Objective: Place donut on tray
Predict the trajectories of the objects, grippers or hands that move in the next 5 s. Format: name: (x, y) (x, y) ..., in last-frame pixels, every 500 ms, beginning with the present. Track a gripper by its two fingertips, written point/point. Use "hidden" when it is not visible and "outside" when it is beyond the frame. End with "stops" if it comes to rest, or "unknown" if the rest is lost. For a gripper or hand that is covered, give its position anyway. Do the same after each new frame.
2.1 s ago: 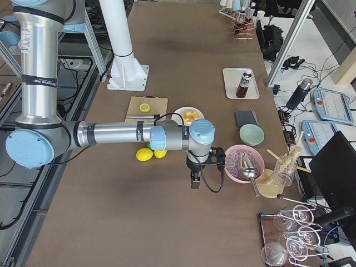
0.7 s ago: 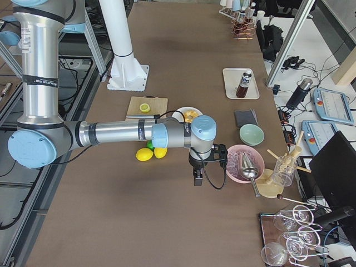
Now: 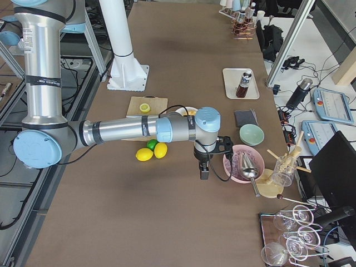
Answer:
white plate with donut: (187, 120) (187, 120) (187, 120) (187, 120) (187, 120) (187, 120) (187, 120) (188, 120) (188, 119) (197, 105) (207, 87)
robot's left gripper: outside outside outside (204, 1)/(202, 6) (206, 10)/(204, 14) (205, 18)/(204, 22) (205, 19)/(205, 23) (206, 20)/(205, 23) (206, 20)/(205, 23) (205, 20)/(204, 24) (207, 26)/(207, 28)
robot's right gripper: (201, 159)/(203, 178) (201, 156)/(203, 174) (197, 156)/(198, 174) (198, 144)/(200, 161) (200, 126)/(204, 140) (199, 123)/(202, 137) (195, 126)/(197, 139) (193, 127)/(195, 137) (193, 132)/(193, 132) (201, 117)/(201, 118) (210, 92)/(210, 93)

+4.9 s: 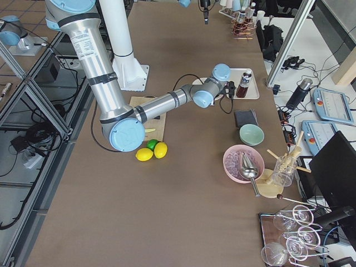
white plate with donut: (207, 90) (205, 70) (203, 59) (202, 57) (202, 55) (201, 54) (201, 54) (201, 54) (202, 48) (202, 40) (205, 41)
robot's left gripper: (207, 24)/(207, 26) (205, 36)/(206, 37) (202, 42)/(203, 43) (200, 44)/(201, 45) (198, 46)/(199, 47) (198, 48)/(199, 48) (198, 48)/(199, 48) (198, 48)/(199, 48) (200, 46)/(200, 46) (200, 33)/(200, 33) (200, 32)/(200, 32)
robot's right gripper: (210, 96)/(209, 97) (207, 77)/(207, 78) (202, 69)/(202, 70) (200, 65)/(200, 65) (200, 64)/(200, 64) (200, 63)/(200, 64) (200, 62)/(200, 64) (202, 56)/(200, 65) (208, 58)/(205, 70) (211, 81)/(208, 94) (211, 116)/(211, 130)

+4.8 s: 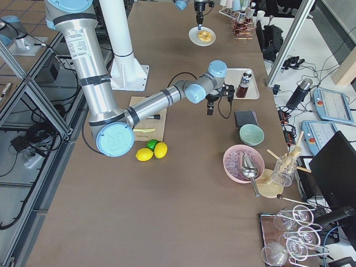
white plate with donut: (202, 36) (209, 47) (216, 59) (227, 65) (238, 70) (241, 74) (240, 77) stops
robot's left gripper: (199, 31)/(199, 31) (203, 36)/(204, 36) (209, 52)/(209, 52) (222, 58)/(222, 58) (228, 66)/(229, 66) (230, 69)/(231, 69) (229, 71)/(230, 71) (225, 69)/(233, 70) (224, 54)/(230, 56) (225, 28)/(228, 31) (219, 8)/(218, 13)
robot's right gripper: (210, 100)/(209, 114) (213, 132)/(214, 147) (205, 160)/(208, 177) (201, 170)/(203, 188) (197, 173)/(199, 191) (196, 173)/(197, 191) stops

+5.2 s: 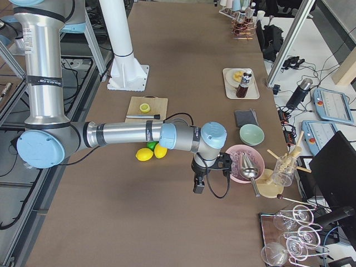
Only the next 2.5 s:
robot's left gripper: (217, 2)/(216, 7) outside outside outside stops
robot's right gripper: (195, 171)/(196, 190) (194, 174)/(193, 193) (193, 175)/(192, 194) stops

